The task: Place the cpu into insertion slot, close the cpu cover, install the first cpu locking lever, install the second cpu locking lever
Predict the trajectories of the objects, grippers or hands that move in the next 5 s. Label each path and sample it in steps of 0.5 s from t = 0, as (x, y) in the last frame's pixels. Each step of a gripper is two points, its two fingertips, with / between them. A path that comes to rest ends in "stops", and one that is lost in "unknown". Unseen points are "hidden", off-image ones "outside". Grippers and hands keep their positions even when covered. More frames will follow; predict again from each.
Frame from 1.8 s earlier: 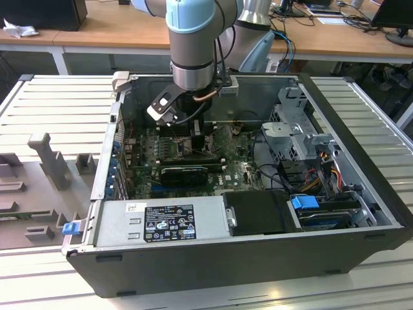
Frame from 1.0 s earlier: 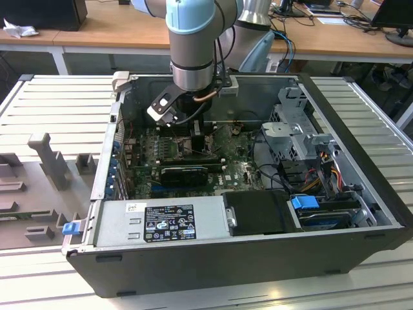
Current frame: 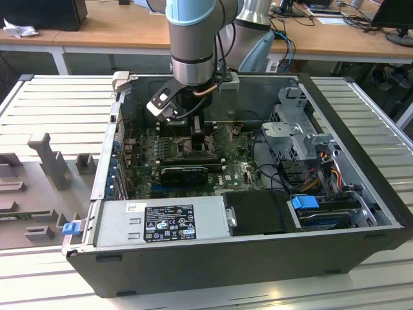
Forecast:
gripper: (197, 151)/(196, 142) (197, 146)/(196, 146) (197, 145)/(197, 145) (197, 143)/(197, 143) (198, 143)/(198, 143) (198, 141)/(198, 141) (198, 140)/(198, 140) (198, 139)/(198, 139) (199, 138)/(199, 138) (199, 137)/(199, 137) (199, 135)/(199, 135)

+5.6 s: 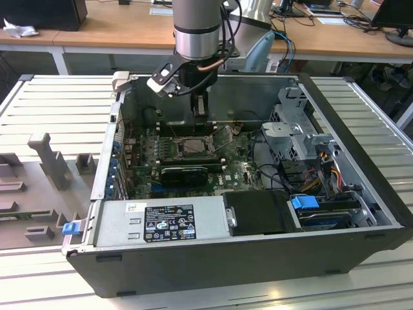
gripper: (199, 132)/(199, 132) (204, 132)/(204, 131) (209, 132)/(209, 131) (211, 132)/(211, 131) (222, 131)/(222, 131) (231, 131)/(230, 131) (236, 131)/(236, 131) (239, 132)/(239, 132) (239, 134)/(239, 134) (237, 135)/(237, 135) (235, 135)/(235, 135)

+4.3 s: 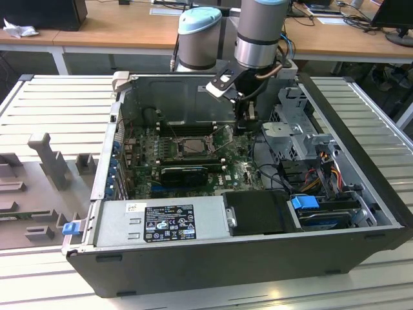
gripper: (238, 135)/(238, 135) (236, 135)/(236, 135) (233, 135)/(233, 135) (232, 135)/(232, 134) (230, 135)/(230, 134) (228, 135)/(228, 134) (227, 135)/(227, 134) stops

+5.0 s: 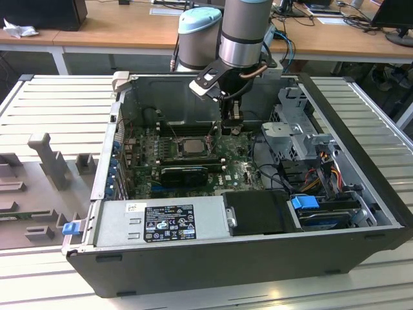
metal CPU cover: (214, 134) (214, 134) (213, 134) (213, 134) (211, 135) (202, 141) (195, 146) stops
gripper: (225, 135)/(225, 134) (224, 135)/(224, 134) (224, 135)/(224, 135) (223, 135)/(223, 135) (221, 135)/(221, 135) (216, 135)/(216, 135) (211, 135)/(211, 135) (207, 138)/(207, 137) (200, 138)/(200, 138) stops

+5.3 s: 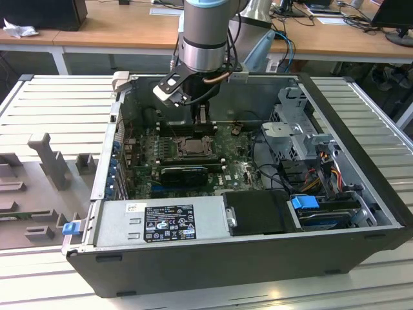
gripper: (197, 138)/(197, 138) (196, 138)/(196, 138) (195, 138)/(195, 138) (195, 134)/(195, 134) (195, 128)/(195, 128) (195, 124)/(195, 124) (196, 118)/(196, 118) stops

